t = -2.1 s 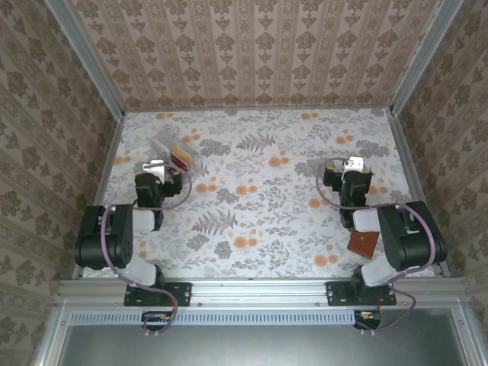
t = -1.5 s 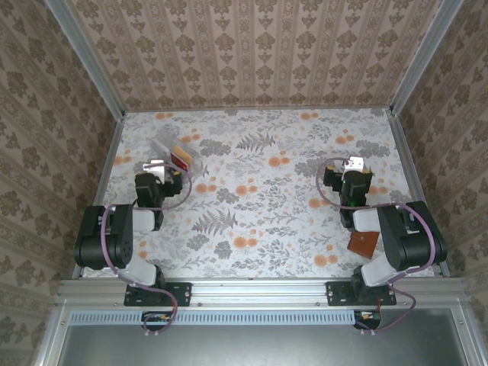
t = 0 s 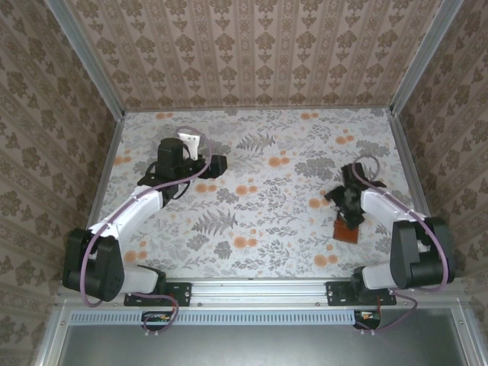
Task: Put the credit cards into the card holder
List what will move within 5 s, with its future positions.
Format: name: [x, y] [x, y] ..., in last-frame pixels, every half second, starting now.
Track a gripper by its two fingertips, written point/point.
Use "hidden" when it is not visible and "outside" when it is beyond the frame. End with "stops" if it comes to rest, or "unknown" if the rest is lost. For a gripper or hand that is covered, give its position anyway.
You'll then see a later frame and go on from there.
brown leather card holder: [346, 228] [289, 205] [281, 209] [274, 213] stops
robot's left gripper: [202, 157]/[225, 159] [197, 155]/[221, 157] [193, 155]/[217, 156] [195, 157]/[218, 158] [241, 177]/[254, 177] [252, 196]/[264, 195] [258, 202]/[267, 199] [260, 204]/[268, 202] stops
robot's right gripper: [330, 202]/[345, 222] [277, 189]/[295, 197] [265, 188]/[281, 193] [255, 212]/[270, 211] [278, 208]/[288, 211] [273, 201]/[283, 202] [276, 206]/[283, 208] stops

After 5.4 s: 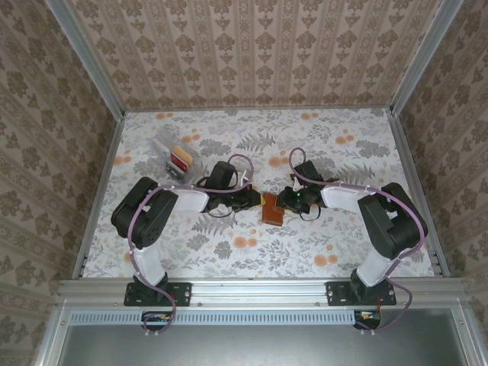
robot's left gripper: [263, 203]/[263, 203] [264, 203]/[264, 203] [263, 203]/[267, 201] [261, 207]/[267, 204] [259, 212]/[267, 208] [260, 210]/[265, 208] [263, 208]/[264, 207] [264, 206]/[264, 205] [261, 206]/[262, 205] stops
robot's right gripper: [277, 205]/[283, 207] [277, 205]/[285, 208] [275, 209]/[281, 211] [275, 208]/[281, 211] [273, 207]/[278, 209] [274, 207]/[280, 209] [276, 206]/[281, 208] [270, 206]/[278, 208] [268, 206]/[276, 207] [279, 204]/[284, 204] [289, 209]/[295, 209]

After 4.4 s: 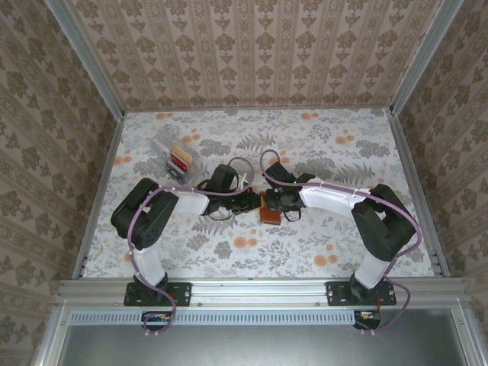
robot's left gripper: [262, 205]/[262, 205] [260, 207]/[261, 207] [259, 210]/[259, 210] [259, 211]/[259, 210] [259, 211]/[259, 210] [257, 211]/[259, 210] [243, 204]/[253, 201] [213, 155]/[227, 148] [185, 149]/[197, 141] [168, 148]/[178, 139] [191, 144]/[201, 138]
robot's right gripper: [273, 204]/[278, 205] [289, 208]/[295, 209] [289, 215]/[296, 214] [285, 209]/[291, 208] [277, 210]/[282, 209] [283, 218]/[288, 218] [280, 199]/[288, 200] [265, 174]/[277, 177] [249, 163]/[259, 165] [220, 153]/[229, 154] [241, 164]/[251, 165]

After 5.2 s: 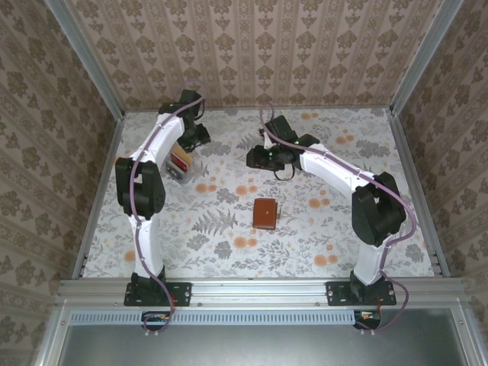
clear plastic stand with credit cards: [175, 156] [175, 156] [175, 157] [175, 157] [175, 157] [175, 157] [178, 157] [190, 158] [206, 159] [209, 160] [212, 161]
robot's left gripper: [194, 149]/[204, 144] [193, 149]/[204, 145] [193, 149]/[203, 145] [192, 148]/[203, 143] [191, 148]/[202, 144] [191, 154]/[202, 150] [194, 154]/[205, 150] [207, 156]/[218, 152] [229, 160]/[240, 157] [218, 149]/[232, 145] [175, 166]/[191, 158]
robot's right gripper: [249, 163]/[259, 165] [252, 166]/[262, 168] [253, 169]/[263, 171] [254, 170]/[264, 172] [254, 170]/[264, 172] [254, 170]/[264, 172] [255, 171]/[266, 173] [268, 169]/[279, 171] [278, 170]/[288, 173] [263, 160]/[273, 162] [232, 156]/[241, 156]

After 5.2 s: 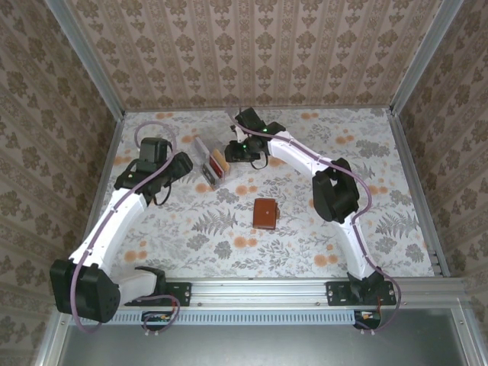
clear plastic stand with credit cards: [213, 161] [218, 161] [227, 162] [246, 163] [265, 165] [273, 165] stops
robot's left gripper: [169, 171]/[185, 162] [168, 173]/[183, 163] [171, 174]/[187, 164] [181, 174]/[195, 165] [190, 174]/[204, 165] [187, 170]/[203, 162] [168, 173]/[192, 163] [178, 178]/[198, 166] [215, 181]/[236, 174] [218, 184]/[240, 177] [214, 186]/[236, 177]
robot's right gripper: [229, 158]/[237, 158] [233, 159]/[237, 159] [253, 160]/[254, 160] [288, 163]/[289, 162] [295, 164]/[301, 160] [290, 152]/[303, 148] [277, 145]/[302, 142] [276, 147]/[299, 150] [255, 173]/[274, 169] [258, 176]/[276, 170] [264, 179]/[275, 173]

